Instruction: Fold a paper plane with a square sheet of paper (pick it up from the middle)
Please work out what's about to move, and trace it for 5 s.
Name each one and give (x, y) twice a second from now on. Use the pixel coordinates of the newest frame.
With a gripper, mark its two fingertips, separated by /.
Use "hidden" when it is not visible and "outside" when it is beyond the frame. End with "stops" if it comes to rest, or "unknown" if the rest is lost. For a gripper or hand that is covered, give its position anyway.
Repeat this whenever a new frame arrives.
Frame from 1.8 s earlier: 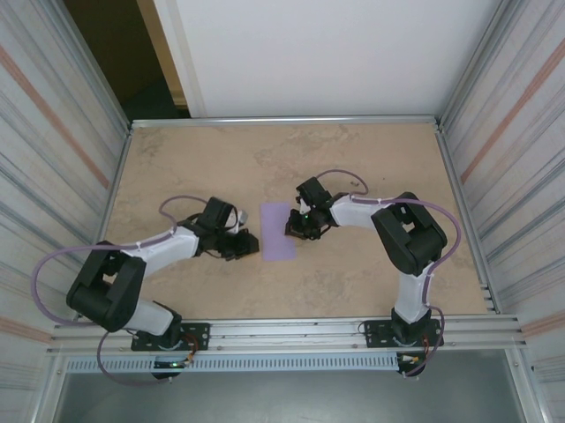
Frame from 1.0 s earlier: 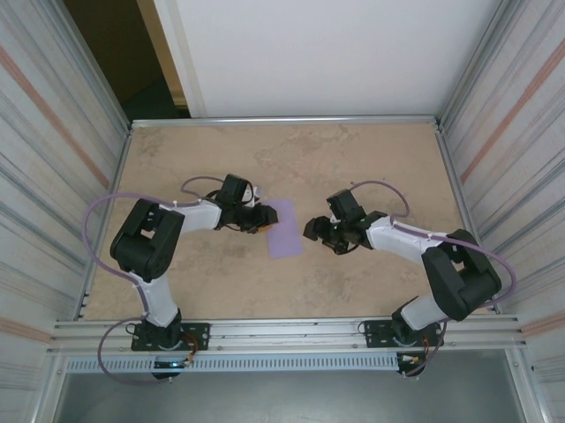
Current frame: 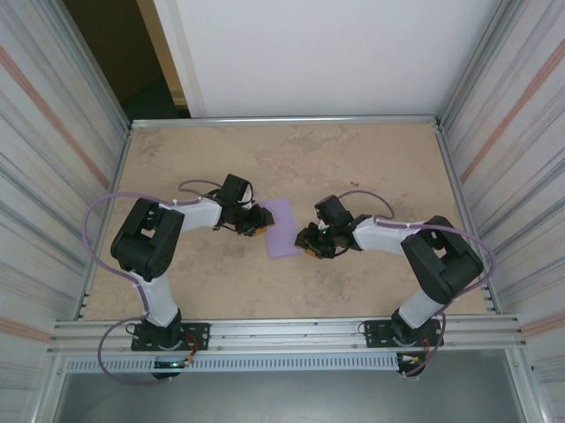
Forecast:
robot's right gripper: (297, 245)/(305, 250) (294, 243)/(300, 247) (295, 243)/(297, 244) (301, 246)/(301, 246) (300, 245)/(300, 245) (285, 237)/(285, 237) stops

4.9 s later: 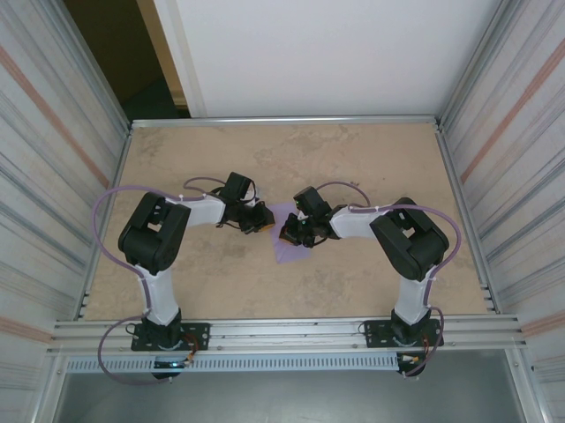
robot's left gripper: (272, 225)/(274, 224) (272, 225)/(274, 224) (272, 225)/(274, 224) (272, 225)/(274, 224) (258, 213)/(262, 211) (257, 225)/(259, 223) (267, 229)/(268, 228) (279, 231)/(279, 231) stops
robot's right gripper: (281, 237)/(281, 237) (281, 237)/(281, 237) (281, 237)/(281, 237) (281, 237)/(281, 237) (274, 231)/(282, 237) (273, 230)/(282, 236) (282, 236)/(282, 236) (283, 236)/(283, 236) (283, 235)/(283, 235) (285, 228)/(285, 228) (291, 231)/(292, 231)

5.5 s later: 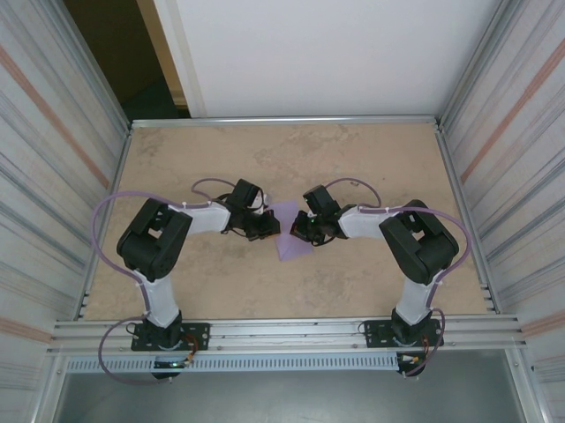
robot's right gripper: (293, 233)/(293, 233) (292, 232)/(292, 232) (284, 240)/(284, 240) (290, 243)/(290, 243) (284, 235)/(284, 235) (301, 244)/(301, 244) (285, 229)/(285, 229) (310, 230)/(310, 230) (290, 222)/(290, 222) (307, 221)/(307, 221) (294, 227)/(294, 227)

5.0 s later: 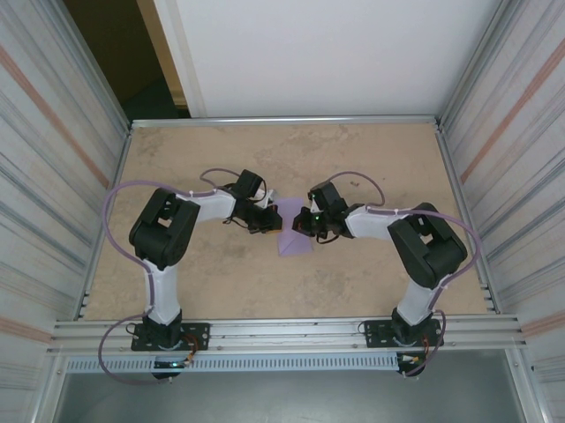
robot's left gripper: (282, 230)/(282, 230) (282, 227)/(283, 227) (287, 239)/(287, 239) (289, 241)/(289, 241) (289, 239)/(289, 239) (283, 245)/(283, 245) (269, 254)/(269, 254) (287, 239)/(287, 239) (268, 253)/(268, 253) (276, 231)/(277, 231) (281, 227)/(284, 226)
robot's right gripper: (294, 226)/(294, 226) (295, 231)/(295, 231) (294, 230)/(294, 230) (294, 230)/(294, 230) (294, 230)/(294, 230) (295, 230)/(295, 230) (295, 230)/(295, 230) (294, 231)/(294, 231) (293, 231)/(293, 231) (293, 223)/(299, 227) (302, 225)/(312, 232)

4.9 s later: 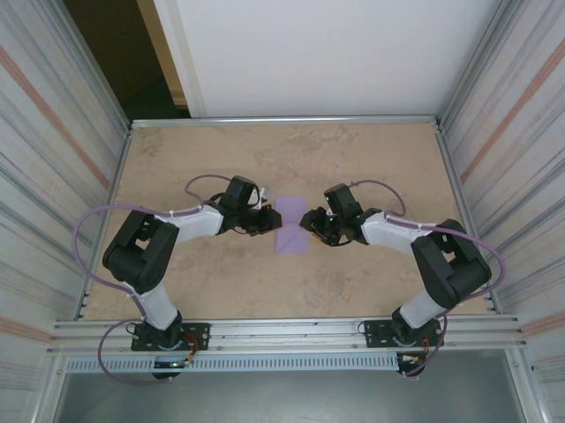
purple folded paper: (291, 226) (292, 226) (291, 225) (291, 225) (291, 225) (290, 222) (288, 204) (285, 188) (287, 191) (285, 196) (280, 202)
robot's left gripper: (281, 226)/(283, 225) (279, 231)/(282, 230) (278, 231)/(281, 230) (278, 231)/(280, 230) (278, 231)/(280, 230) (266, 224)/(271, 221) (264, 211)/(275, 200) (278, 208)/(284, 201) (280, 203)/(282, 201) (268, 200)/(268, 200) (246, 195)/(246, 195)
robot's right gripper: (302, 225)/(312, 232) (300, 230)/(308, 236) (298, 228)/(303, 232) (296, 226)/(299, 229) (293, 222)/(295, 224) (294, 219)/(294, 219) (296, 189)/(296, 189) (292, 185)/(292, 185) (293, 187)/(296, 191) (319, 188)/(329, 198) (342, 197)/(358, 209)

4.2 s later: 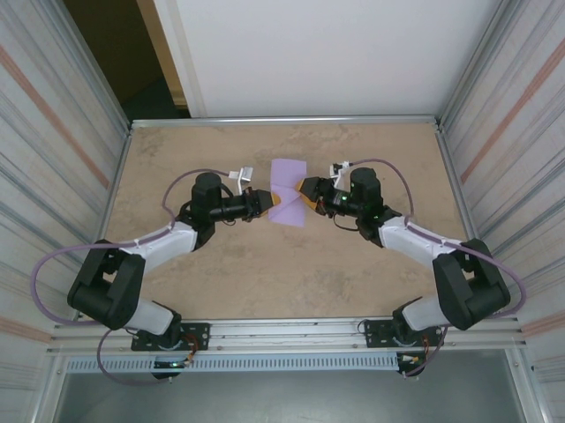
purple folded paper: (288, 192) (283, 198) (279, 204) (275, 211) (275, 212) (279, 216) (289, 223) (293, 226) stops
robot's left gripper: (279, 202)/(280, 201) (258, 194)/(258, 194) (250, 202)/(250, 202) (277, 220)/(285, 223) (246, 206)/(261, 201) (218, 223)/(235, 210) (223, 222)/(239, 209) (245, 231)/(259, 221) (267, 244)/(278, 237) (273, 248)/(281, 243) (275, 252)/(281, 248)
robot's right gripper: (296, 186)/(301, 194) (329, 191)/(341, 202) (348, 200)/(363, 212) (357, 208)/(373, 221) (312, 213)/(327, 219) (266, 222)/(279, 226) (277, 233)/(289, 235) (292, 240)/(304, 243) (296, 237)/(305, 241) (299, 242)/(308, 246) (300, 241)/(307, 246)

